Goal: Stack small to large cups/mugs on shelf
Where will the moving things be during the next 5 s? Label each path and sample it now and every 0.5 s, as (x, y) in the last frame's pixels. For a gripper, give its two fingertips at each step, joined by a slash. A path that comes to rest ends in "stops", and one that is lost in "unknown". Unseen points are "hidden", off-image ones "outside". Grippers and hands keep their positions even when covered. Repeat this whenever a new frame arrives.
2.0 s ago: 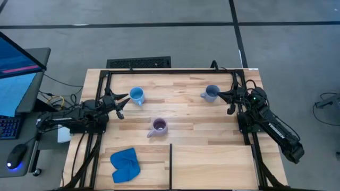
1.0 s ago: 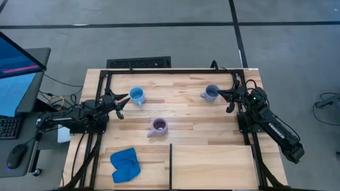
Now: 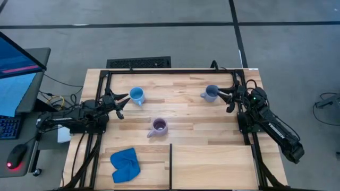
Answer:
robot's right gripper: (217, 93)/(218, 89) (218, 91)/(220, 86) (220, 89)/(222, 84) (223, 88)/(224, 83) (227, 88)/(228, 83) (225, 85)/(225, 80) (204, 88)/(202, 83) (183, 101)/(181, 95) (168, 109)/(167, 104) (163, 115)/(163, 111) (163, 116)/(163, 110)

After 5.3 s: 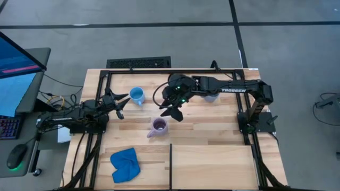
robot's right gripper: (161, 116)/(160, 108) (157, 112)/(156, 104) (155, 117)/(155, 109) (160, 118)/(160, 111) (161, 118)/(162, 110) (161, 118)/(164, 111) (162, 122)/(164, 114) stops

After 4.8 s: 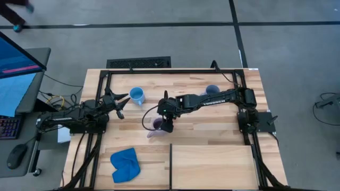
light purple mug: (159, 128) (159, 128) (161, 130) (166, 124) (176, 117) (193, 121) (212, 130) (221, 138) (225, 145) (241, 155) (246, 160)
robot's right gripper: (162, 122)/(164, 115) (162, 123)/(164, 116) (163, 123)/(163, 122) (165, 115)/(165, 114) (178, 106)/(178, 105) (195, 111)/(195, 109) (217, 120)/(218, 118) (226, 129)/(226, 127) (227, 135)/(227, 133) (240, 143)/(239, 141) (245, 148)/(245, 146)

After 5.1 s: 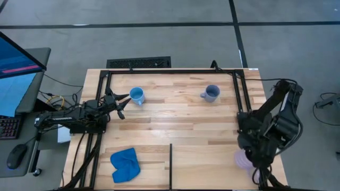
light purple mug: (246, 161) (245, 165) (241, 163) (237, 162) (237, 164) (237, 165) (238, 166) stops
robot's right gripper: (245, 149)/(245, 148) (243, 153)/(243, 151) (241, 151)/(241, 149) (237, 149)/(237, 148) (237, 154)/(237, 152) (237, 154)/(237, 152) (239, 156)/(239, 153) (240, 158)/(240, 153) stops

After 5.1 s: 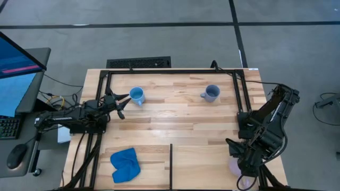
robot's right gripper: (240, 160)/(240, 156) (241, 163)/(241, 155) (244, 158)/(244, 150) (244, 159)/(244, 150) (244, 159)/(244, 151) (245, 159)/(246, 152) (244, 159)/(247, 152) (246, 159)/(248, 152) (247, 160)/(249, 153) (244, 159)/(246, 152) (230, 142)/(231, 134)

